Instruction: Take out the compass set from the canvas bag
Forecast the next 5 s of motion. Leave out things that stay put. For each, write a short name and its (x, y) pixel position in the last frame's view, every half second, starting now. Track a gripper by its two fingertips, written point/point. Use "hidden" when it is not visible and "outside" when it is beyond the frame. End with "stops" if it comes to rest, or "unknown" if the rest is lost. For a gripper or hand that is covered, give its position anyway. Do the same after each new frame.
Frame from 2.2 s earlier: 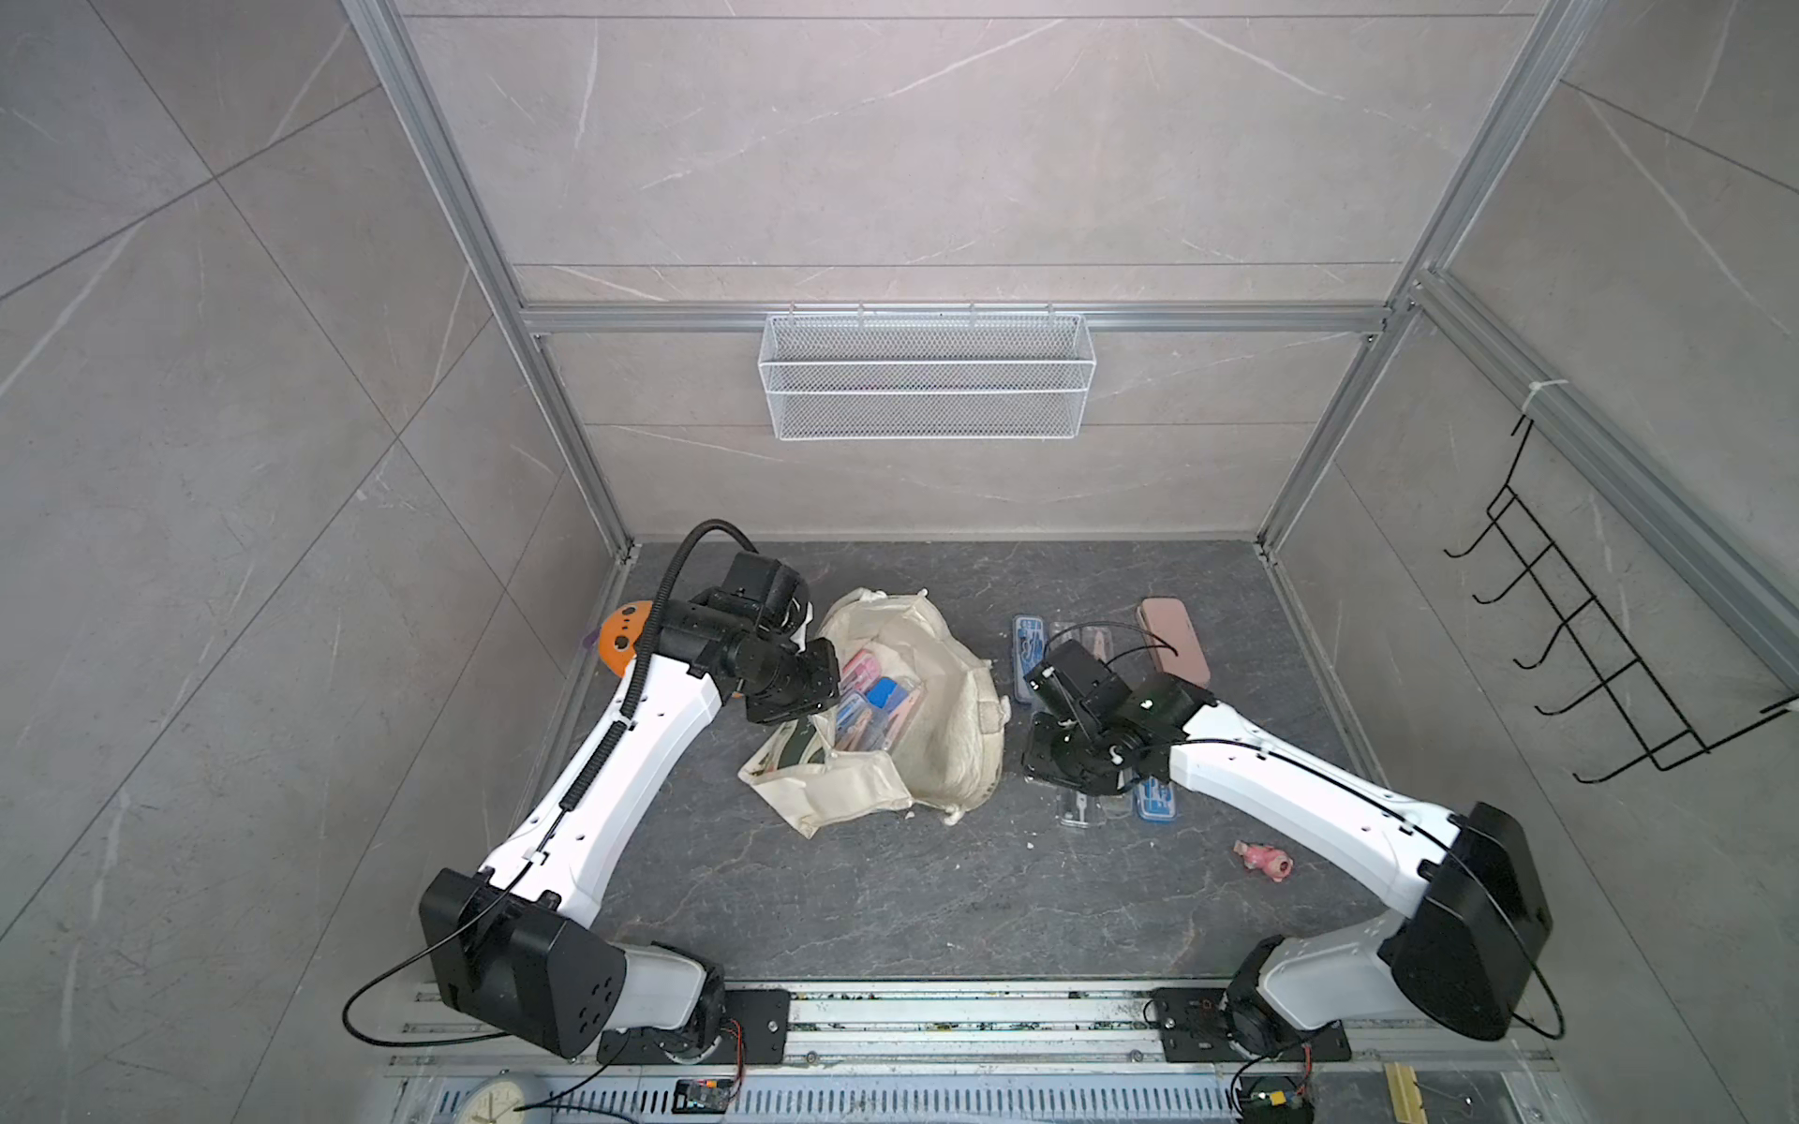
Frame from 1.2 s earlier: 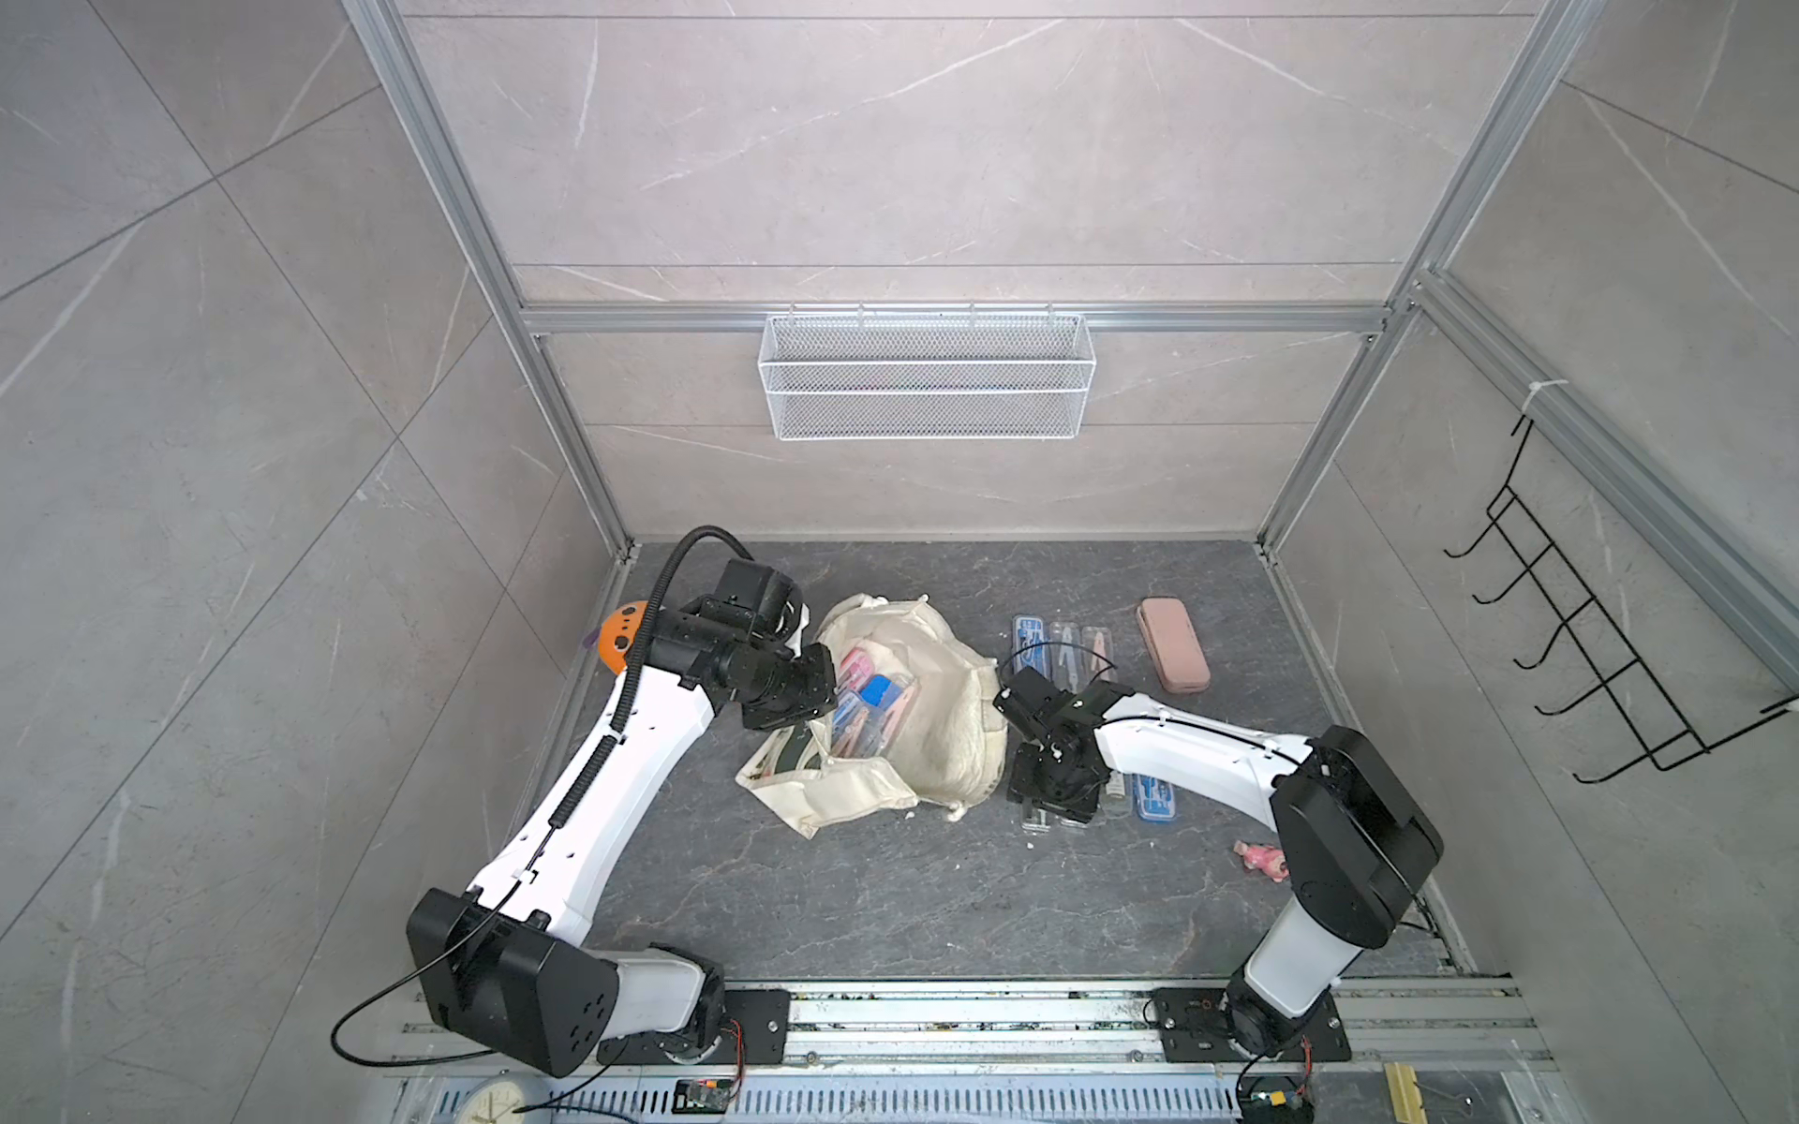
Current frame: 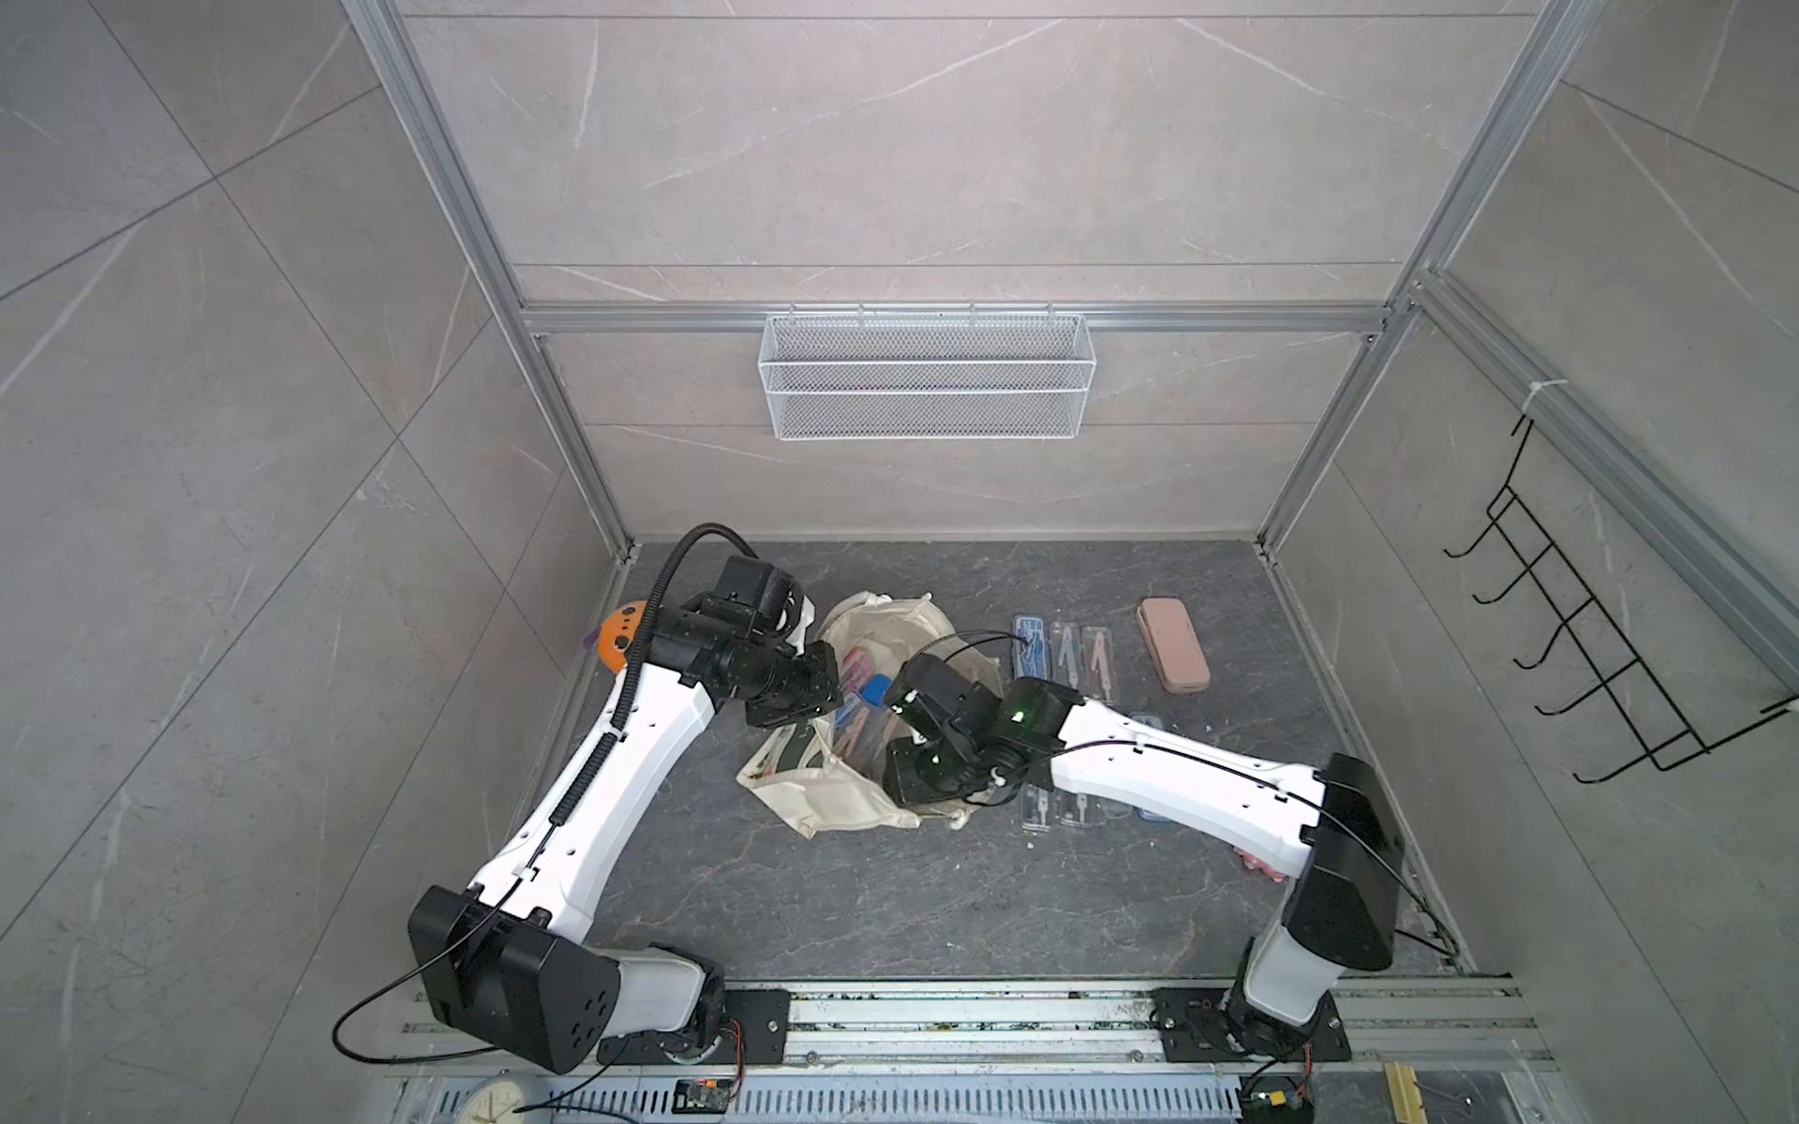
cream canvas bag: (874, 717) (866, 733) (872, 750) (880, 750) (875, 742) (870, 735) (869, 732) (872, 726) (869, 738) (867, 763) (873, 776)
clear compass set with pink compass: hidden hidden hidden hidden (852, 731) (847, 732) (843, 732) hidden hidden hidden (849, 778)
clear compass set with red label: (860, 725) hidden hidden hidden hidden hidden hidden hidden hidden hidden (840, 792)
bright blue compass case: (863, 705) hidden hidden (849, 754) (846, 744) (838, 738) (835, 736) hidden hidden (822, 759) (832, 767)
pink-red compass case: (855, 680) (869, 686) (874, 694) hidden (852, 705) (848, 707) (844, 706) hidden hidden (864, 716) (848, 736)
robot's left gripper: (835, 702)/(840, 700) (837, 704)/(842, 702) (835, 728)/(841, 726) (839, 730)/(844, 729) (836, 720)/(842, 719) (797, 689)/(824, 684) (797, 636)/(835, 635) (838, 625)/(841, 625) (867, 624)/(869, 624) (875, 656)/(877, 656) (876, 671)/(879, 671)
robot's right gripper: (885, 786)/(915, 782) (832, 851)/(864, 836) (875, 789)/(916, 792) (854, 748)/(893, 766) (853, 757)/(883, 774) (861, 754)/(891, 769) (856, 757)/(886, 772) (837, 749)/(862, 757) (791, 827)/(812, 821) (838, 783)/(875, 786) (855, 762)/(892, 778)

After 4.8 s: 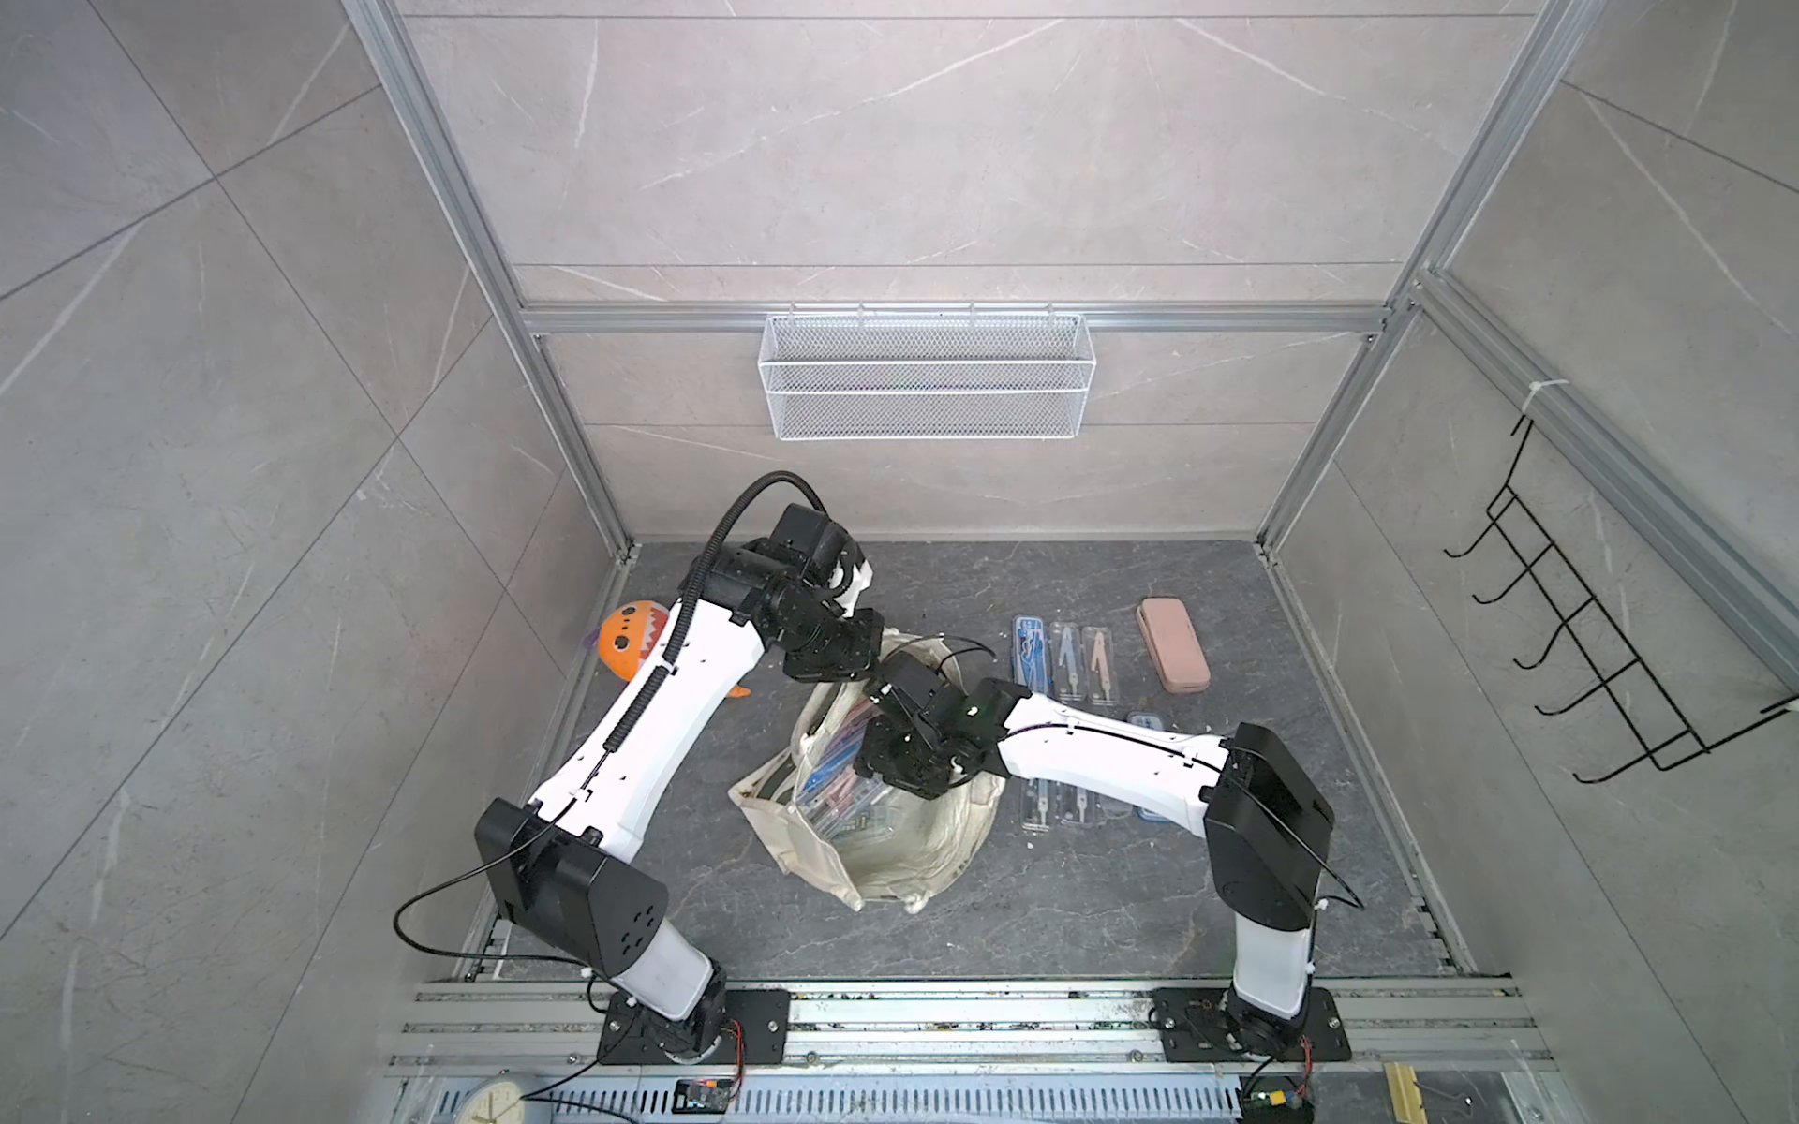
cream canvas bag: (874, 778) (871, 773) (869, 762) (885, 757) (893, 756) (894, 756) (894, 756) (909, 762) (907, 752) (887, 730) (869, 722)
clear compass set with pink compass: (849, 778) (849, 778) (846, 770) (872, 776) (889, 778) (898, 769) (913, 754) (971, 775) (1004, 764) (1012, 718) (1040, 708)
clear compass set with red label: (840, 792) (840, 792) (835, 778) (871, 786) (879, 785) (879, 782) (884, 777) (904, 777) (906, 767) (882, 745) (852, 731)
bright blue compass case: (832, 767) (832, 767) (829, 759) (851, 765) (860, 765) (867, 762) (873, 755) (899, 749) (902, 744) (876, 737) (846, 725)
pink-red compass case: (849, 736) (846, 736) (840, 731) hidden hidden (874, 722) (879, 720) (899, 714) (894, 713) (860, 713) (824, 705)
robot's left gripper: (876, 671)/(879, 671) (872, 667)/(875, 667) (863, 658)/(865, 658) (864, 654)/(866, 654) (872, 658)/(875, 658) (878, 660)/(881, 660) (878, 660)/(880, 660) (897, 653)/(900, 653) (878, 659)/(881, 659) (865, 657)/(867, 656) (798, 641)/(800, 640)
robot's right gripper: (856, 765)/(895, 779) (860, 766)/(894, 782) (857, 756)/(884, 766) (866, 751)/(879, 754) (874, 748)/(886, 750) (884, 727)/(897, 728) (900, 706)/(913, 706) (956, 718)/(969, 717) (1009, 695)/(1020, 696) (982, 664)/(991, 665) (1031, 658)/(1041, 661)

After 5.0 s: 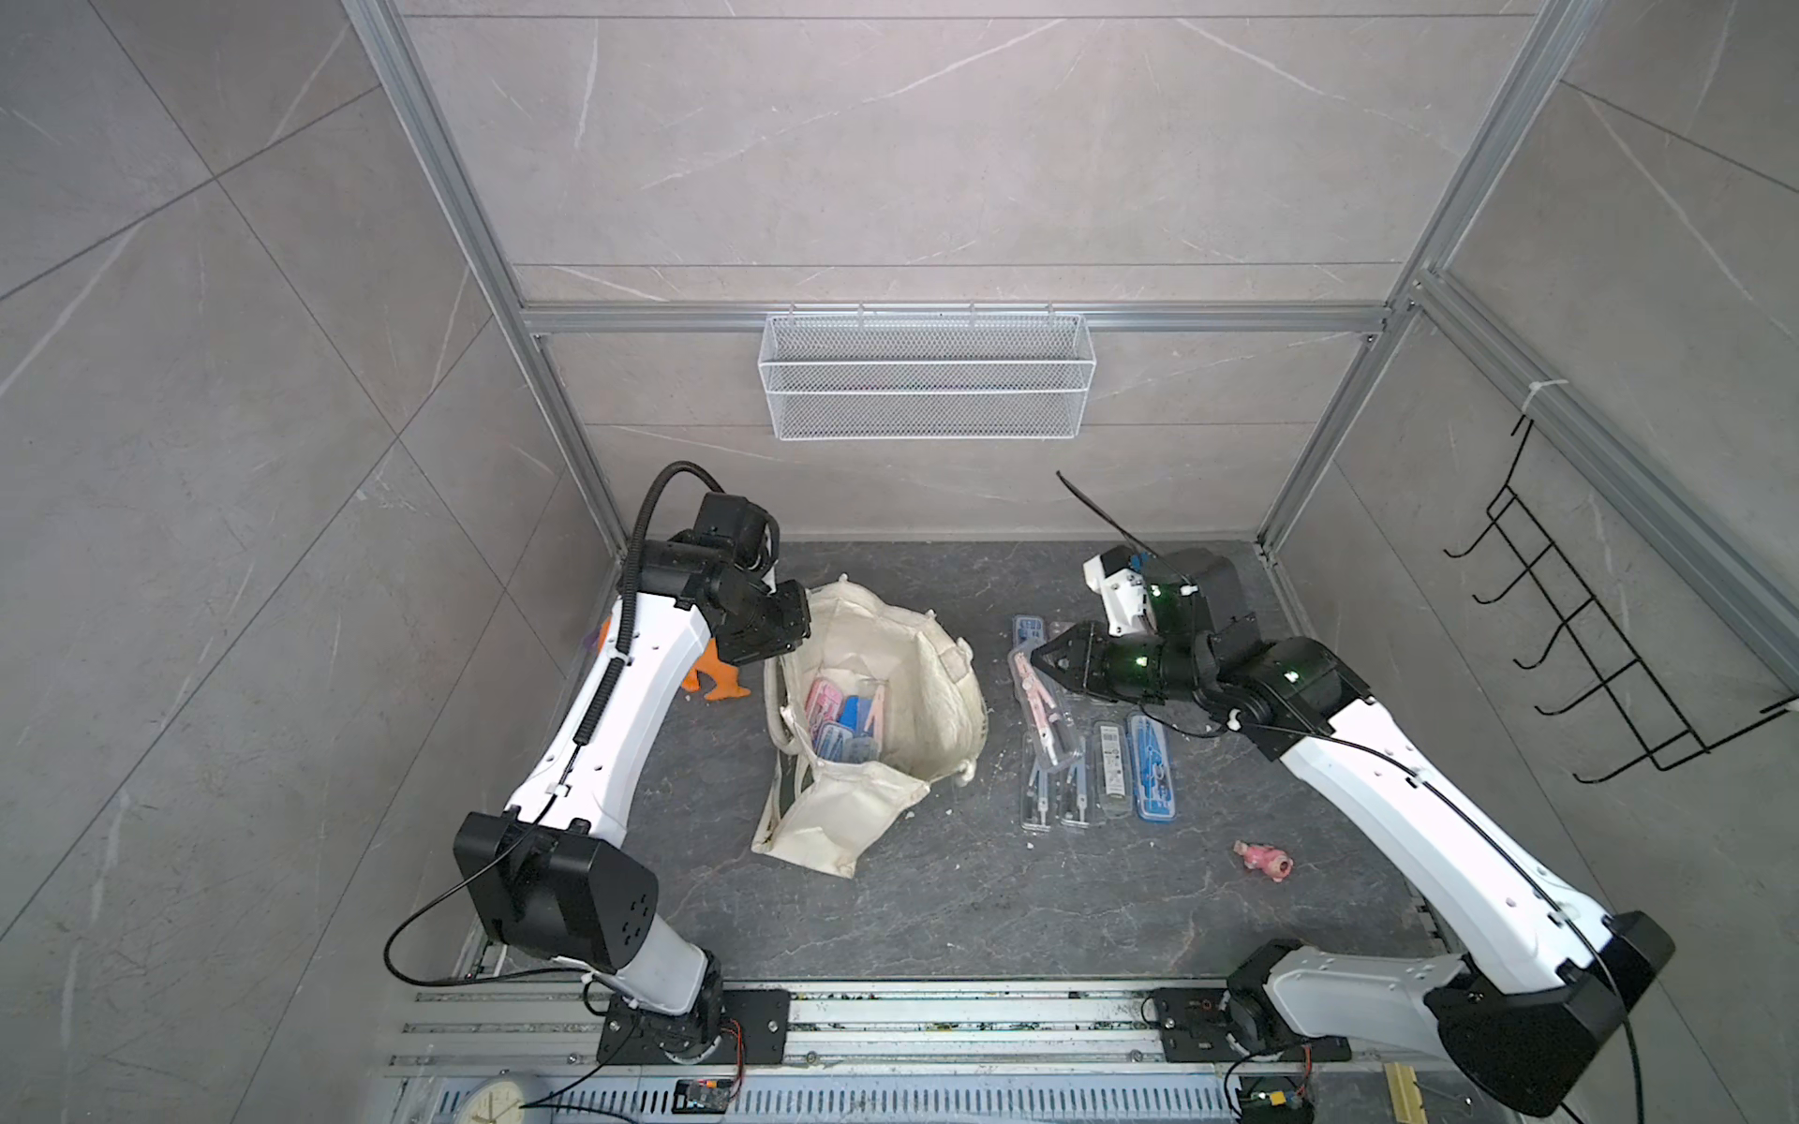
cream canvas bag: (869, 722) (855, 711) (860, 717) (863, 733) (863, 733) (862, 733) (860, 733) (838, 728) (843, 764) (852, 781) (855, 780)
clear compass set with pink compass: (1040, 708) (995, 697) (984, 666) (979, 655) (983, 659) (987, 663) hidden (987, 663) stops
clear compass set with red label: (852, 731) (835, 719) (838, 731) (840, 753) (840, 753) (840, 753) (840, 753) (826, 745) (826, 778) (838, 802) (838, 802)
bright blue compass case: (846, 725) (826, 717) (826, 722) (829, 745) (829, 745) (830, 744) (832, 742) (821, 728) (829, 747) (838, 767) (837, 768)
robot's left gripper: (798, 641)/(800, 640) (798, 637)/(800, 636) (816, 650)/(819, 649) (814, 666)/(816, 666) (816, 667)/(818, 666) (815, 665)/(818, 665) (815, 663)/(818, 662) (821, 626)/(824, 625) (837, 669)/(839, 668) (853, 694)/(856, 694) (847, 687)/(850, 687)
robot's right gripper: (1031, 658)/(1041, 661) (992, 664)/(1002, 668) (972, 634)/(983, 638) (973, 628)/(985, 632) (983, 636)/(1004, 644) (1000, 595)/(1023, 604) (898, 717)/(922, 712) (845, 834)/(868, 820) (873, 764)/(905, 766) (866, 762)/(895, 772) (866, 792)/(895, 798)

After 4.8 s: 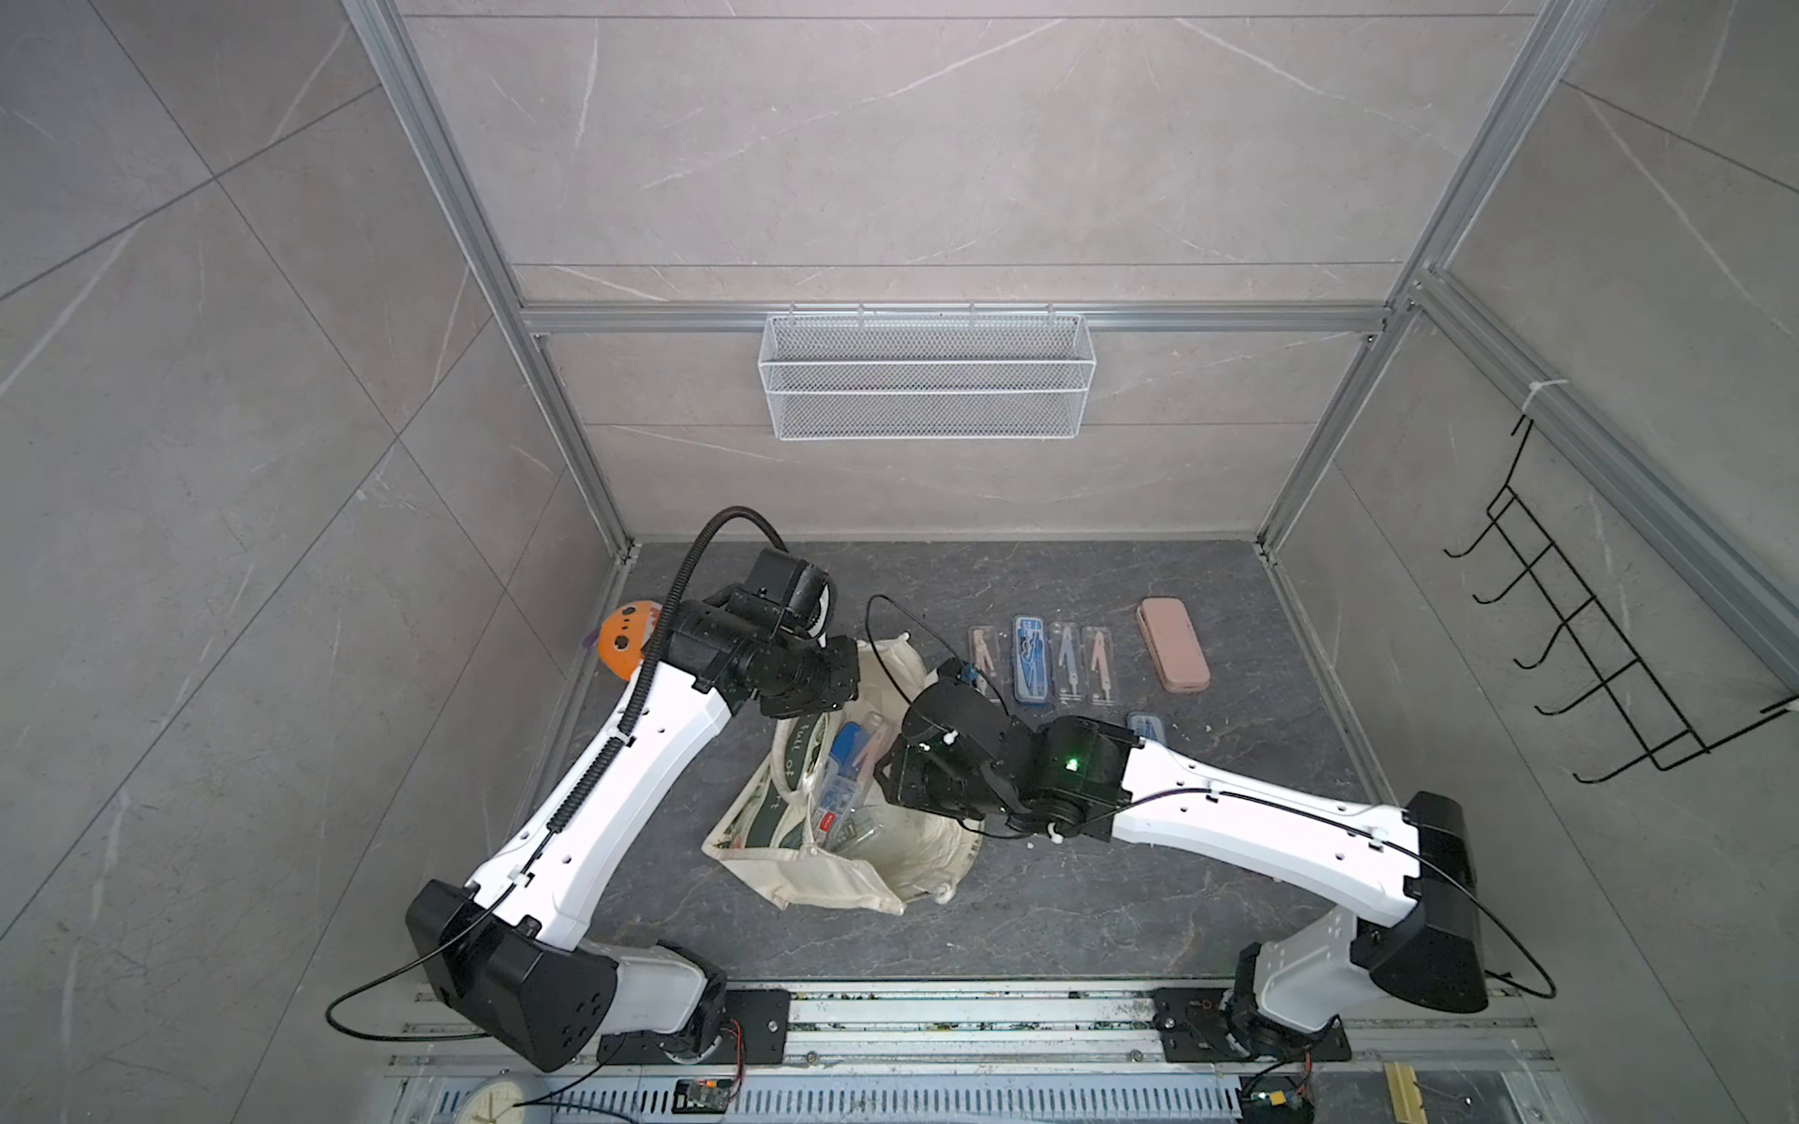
cream canvas bag: (852, 781) (860, 778) (869, 776) (869, 773) (869, 766) (876, 744) (896, 736) (909, 764) (911, 764) (908, 760) (899, 743)
clear compass set with red label: (838, 804) (838, 799) (838, 795) (849, 806) (851, 796) (852, 790) hidden (879, 778) (885, 768) (888, 764) hidden
bright blue compass case: (838, 767) (836, 769) (835, 770) (835, 790) (838, 783) (847, 758) (871, 727) (894, 723) stops
pink-red compass case: hidden hidden hidden (849, 747) (852, 737) (865, 710) (880, 680) hidden hidden hidden hidden
robot's left gripper: (849, 692)/(851, 691) (855, 663)/(857, 662) (865, 686)/(867, 686) (838, 715)/(859, 712) (789, 776)/(822, 767) (825, 704)/(831, 704) (850, 721)/(856, 722) (873, 743)/(879, 745) (879, 742)/(885, 743) (880, 746)/(886, 747) (863, 732)/(868, 733)
robot's right gripper: (876, 772)/(906, 779) (833, 829)/(860, 833) (848, 772)/(888, 790) (849, 775)/(887, 794) (849, 778)/(886, 797) (844, 773)/(878, 790) (868, 751)/(901, 776) (876, 742)/(907, 768) (869, 750)/(895, 775) (866, 758)/(877, 769) (881, 747)/(890, 754)

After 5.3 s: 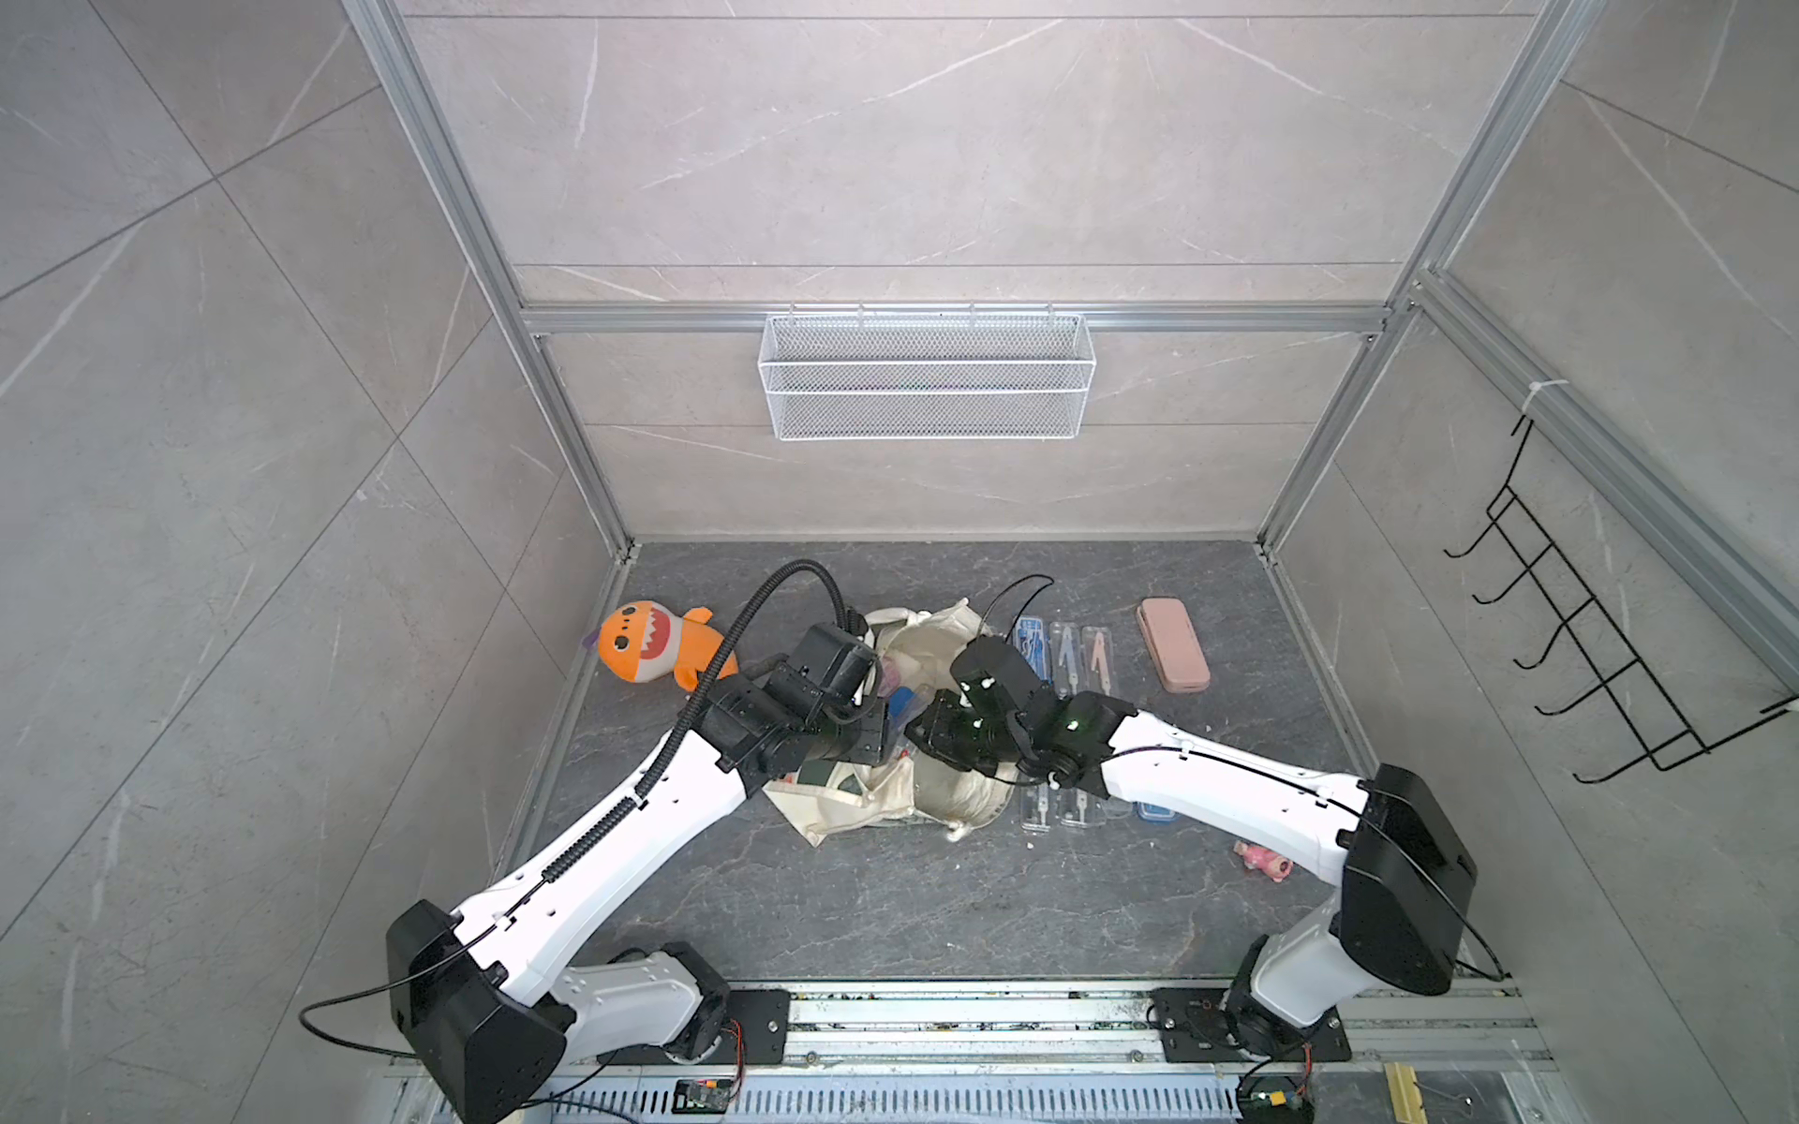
cream canvas bag: (894, 725) (893, 721) (883, 711) (843, 688) (849, 688) (861, 695) (867, 701) (866, 696) (880, 711) (887, 727) (889, 733)
clear compass set with red label: (908, 736) (959, 707) (1060, 655) (1026, 795) (989, 804) (992, 797) stops
bright blue compass case: (894, 717) (886, 712) (866, 708) (818, 691) (826, 691) (834, 694) (842, 694) (864, 681) (877, 691) (873, 710) (874, 716)
pink-red compass case: (888, 680) (879, 681) (855, 683) hidden hidden hidden (857, 680) (866, 651) (879, 656) stops
robot's left gripper: (864, 724)/(870, 724) (857, 715)/(862, 716) (804, 699)/(810, 699) (781, 692)/(787, 691) (803, 687)/(808, 687) (821, 688)/(826, 687) (829, 688)/(834, 688) (842, 651)/(847, 651) (847, 669)/(852, 669) (849, 686)/(854, 687) (855, 702)/(861, 702)
robot's right gripper: (907, 732)/(917, 737) (943, 661)/(955, 664) (1070, 609)/(1081, 614) (1027, 748)/(1037, 752) (985, 764)/(996, 767) (981, 753)/(1007, 758) (999, 683)/(1029, 690) (878, 788)/(906, 782) (873, 771)/(906, 772) (882, 748)/(917, 764) (886, 776)/(926, 797)

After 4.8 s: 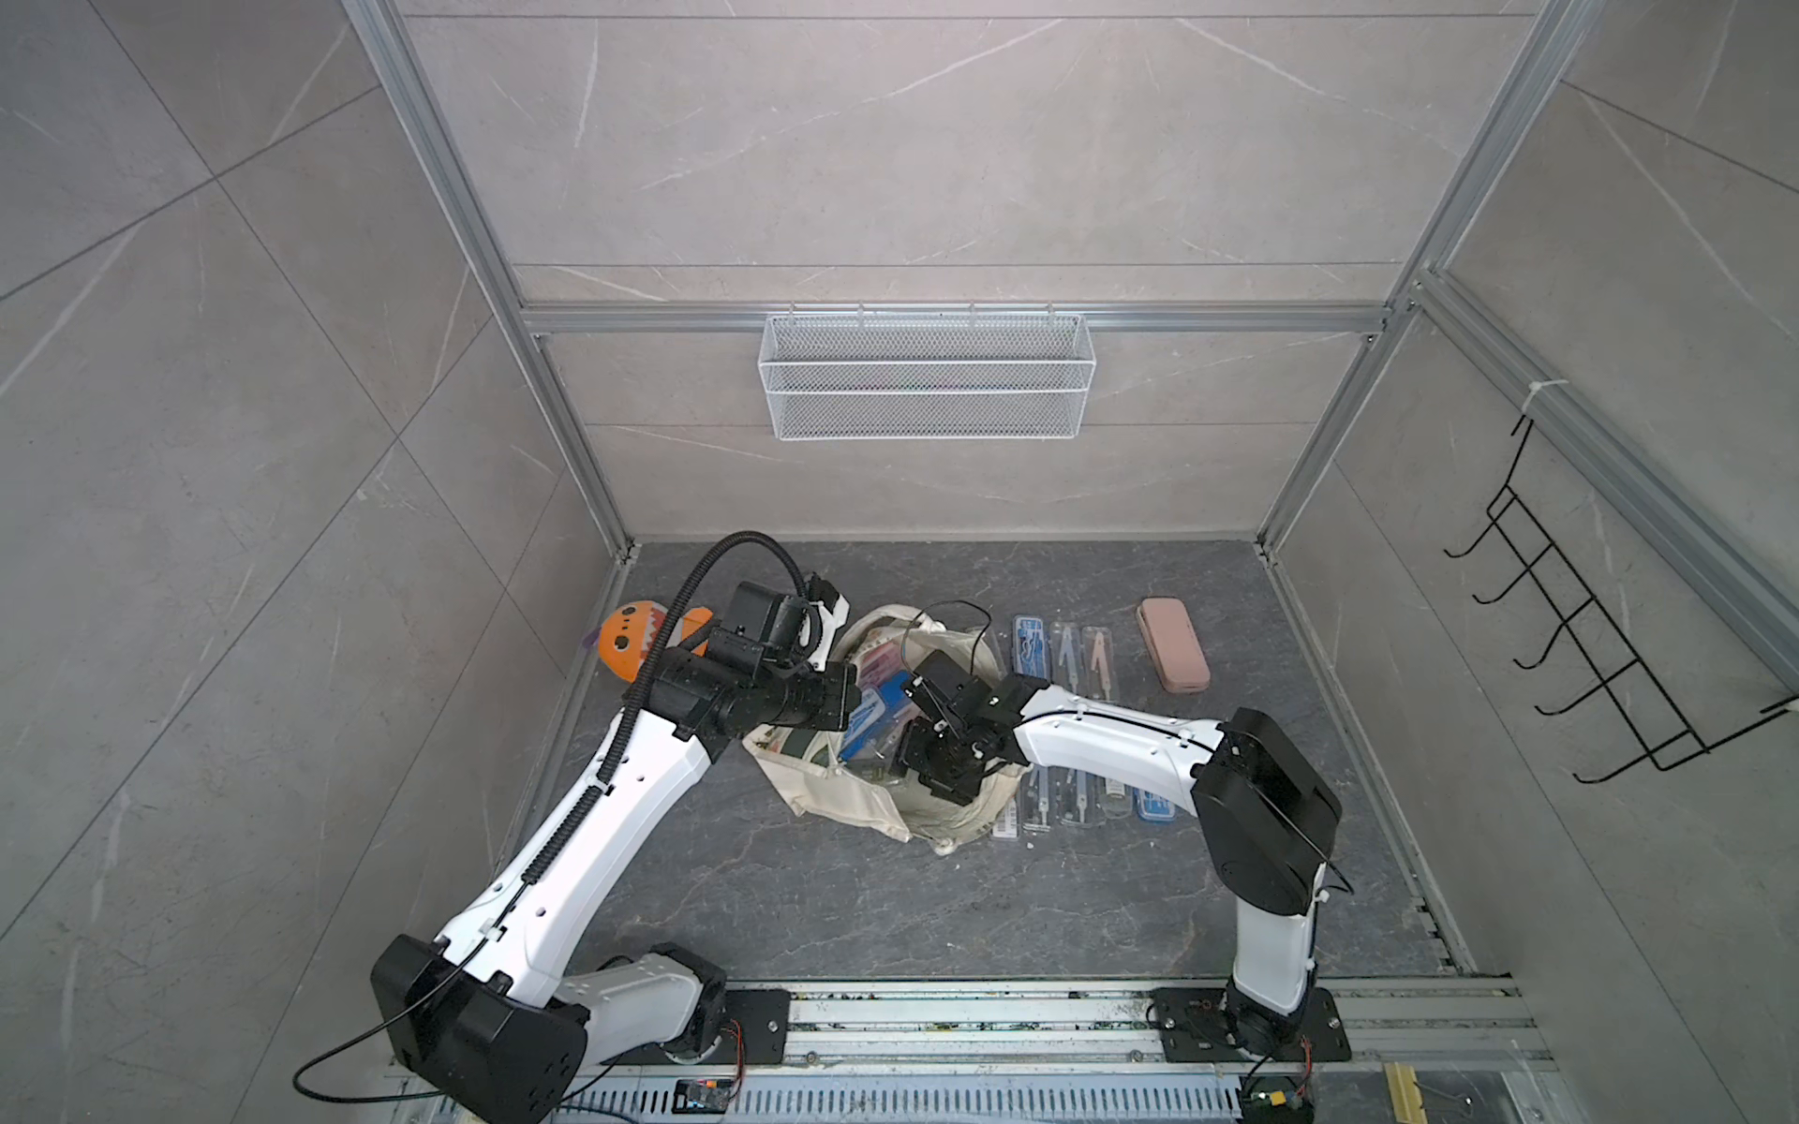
robot's right gripper: (893, 772)/(932, 791) (866, 764)/(900, 787) (843, 737)/(863, 752) (859, 756)/(892, 777) (867, 765)/(881, 774) (867, 729)/(870, 731) (883, 737)/(900, 750) (882, 729)/(900, 749) (865, 710)/(879, 732) (856, 705)/(861, 714) (883, 683)/(889, 691)

